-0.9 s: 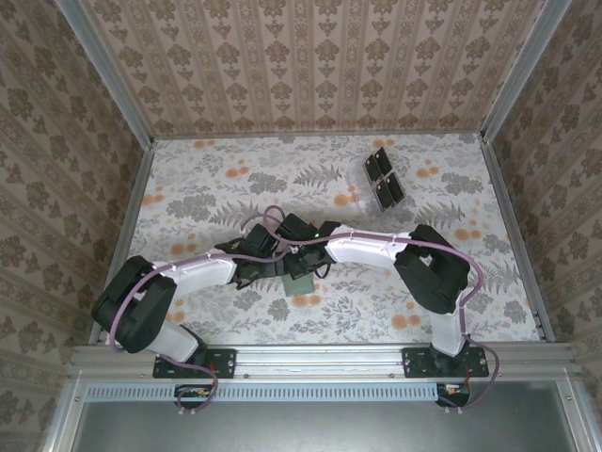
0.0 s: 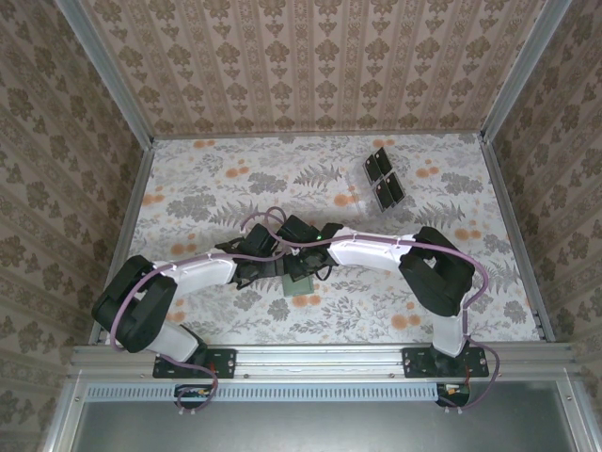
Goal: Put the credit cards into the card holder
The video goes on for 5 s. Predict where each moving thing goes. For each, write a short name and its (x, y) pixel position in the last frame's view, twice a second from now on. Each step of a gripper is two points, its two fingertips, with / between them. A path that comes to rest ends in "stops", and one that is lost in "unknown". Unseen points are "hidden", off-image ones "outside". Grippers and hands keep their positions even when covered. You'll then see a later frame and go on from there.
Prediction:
robot's right gripper: (296, 270)/(297, 270) (295, 271)/(295, 271) (295, 272)/(296, 272) (295, 274)/(296, 274) (293, 273)/(293, 273) (294, 273)/(294, 273) (295, 274)/(295, 274) (297, 277)/(298, 277) (293, 270)/(302, 269) (298, 272)/(313, 267) (300, 273)/(311, 268)

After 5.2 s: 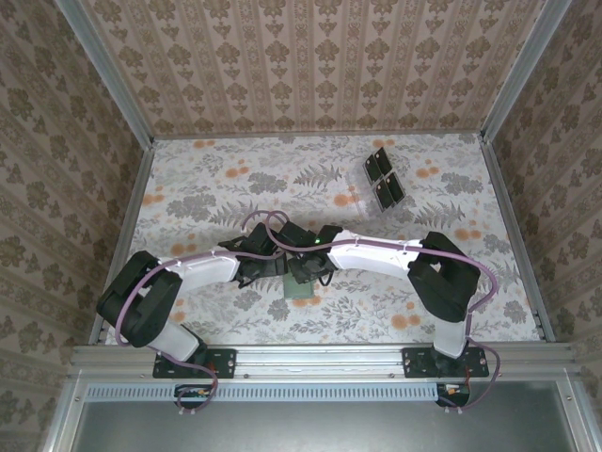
robot's right gripper: (302, 273)/(312, 269) (300, 275)/(312, 270) (304, 273)/(310, 271) (307, 272)/(307, 271) (304, 271)/(304, 271) (298, 272)/(298, 272) (297, 272)/(297, 272) (298, 275)/(298, 275) (297, 277)/(298, 277) (294, 279)/(295, 279) (290, 271)/(308, 264)

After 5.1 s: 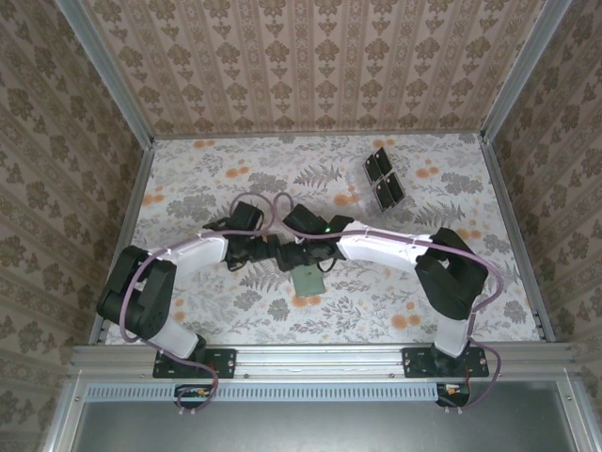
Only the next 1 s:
robot's left gripper: (243, 258)/(273, 251) (187, 205)/(219, 194) (172, 224)/(205, 219)
robot's right gripper: (284, 262)/(307, 254) (349, 187)/(382, 189) (421, 206)/(455, 215)

